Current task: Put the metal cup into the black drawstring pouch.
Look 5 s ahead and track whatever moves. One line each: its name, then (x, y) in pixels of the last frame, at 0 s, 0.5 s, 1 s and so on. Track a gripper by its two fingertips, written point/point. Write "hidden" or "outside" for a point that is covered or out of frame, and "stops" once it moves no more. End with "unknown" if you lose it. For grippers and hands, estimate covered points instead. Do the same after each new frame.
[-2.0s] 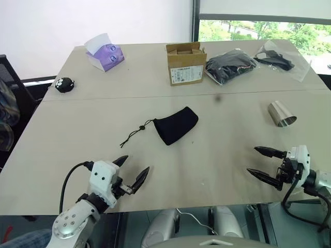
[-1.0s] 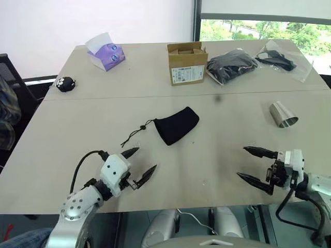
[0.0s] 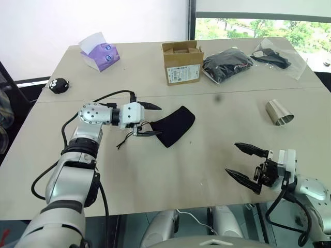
black drawstring pouch: (173, 126) (171, 126) (171, 126) (172, 124) (175, 116) (173, 89) (175, 101) (183, 102) (186, 105) (188, 105) (187, 102)
metal cup: (279, 113) (277, 112) (277, 111) (276, 111) (275, 110) (275, 110) (274, 111) (259, 96) (204, 113) (194, 126) (201, 107)
left gripper: (162, 109)/(162, 133) (161, 113)/(159, 136) (159, 116)/(157, 134) (159, 120)/(158, 122) (164, 109)/(163, 112) (170, 83)/(171, 86) (172, 97)/(173, 100) (177, 99)/(178, 102) (180, 99)/(181, 102) stops
right gripper: (234, 144)/(225, 169) (238, 141)/(228, 167) (239, 139)/(228, 164) (241, 141)/(230, 166) (263, 128)/(244, 143) (284, 123)/(260, 127) (269, 116)/(261, 116) (256, 103)/(253, 104) (209, 121)/(206, 123) (200, 133)/(197, 135) (202, 114)/(200, 116)

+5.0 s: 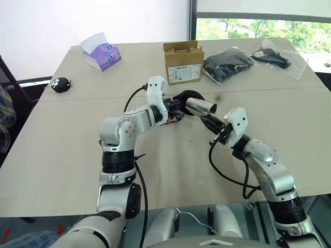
black drawstring pouch: (187, 102) (185, 101) (184, 95) (180, 103) (188, 96) (197, 98) (204, 88) (212, 81) (210, 83) (207, 85) (205, 94)
metal cup: (201, 107) (194, 104) (192, 95) (185, 103) hidden hidden hidden (214, 80) (214, 82) hidden hidden
left gripper: (182, 100)/(183, 103) (187, 100)/(189, 103) (184, 97)/(185, 99) (187, 99)/(188, 101) (188, 97)/(190, 100) (193, 93)/(195, 95) (201, 77)/(203, 79) (206, 63)/(208, 65) (205, 65)/(207, 68) (203, 68)/(205, 71) (202, 73)/(205, 76)
right gripper: (202, 114)/(200, 116) (194, 109)/(192, 111) (192, 99)/(190, 101) (185, 107)/(183, 110) (186, 97)/(182, 101) (197, 93)/(187, 103) (202, 102)/(190, 111) (207, 107)/(194, 113) (210, 98)/(198, 101) (206, 100)/(202, 102) (206, 107)/(204, 110)

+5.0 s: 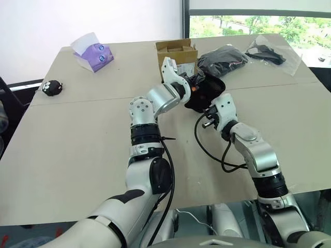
black drawstring pouch: (205, 94) (204, 95) (215, 88) (219, 87) (201, 85) (226, 92) (197, 95) (216, 96) (200, 94) (213, 82) (221, 89)
left gripper: (202, 73)/(205, 76) (201, 77)/(204, 81) (200, 55)/(204, 57) (203, 31)/(211, 31) (210, 29)/(227, 34) (219, 28)/(232, 38) (219, 28)/(232, 44) (216, 33)/(228, 45) (220, 37)/(225, 41) (215, 59)/(222, 66) (204, 75)/(213, 83)
right gripper: (206, 107)/(204, 110) (201, 120)/(198, 122) (238, 62)/(235, 63) (251, 0)/(248, 0) (235, 0)/(232, 0) (224, 3)/(221, 8) (223, 5)/(220, 9) (221, 3)/(217, 8) (226, 2)/(223, 6) (249, 2)/(246, 3) (230, 13)/(227, 18)

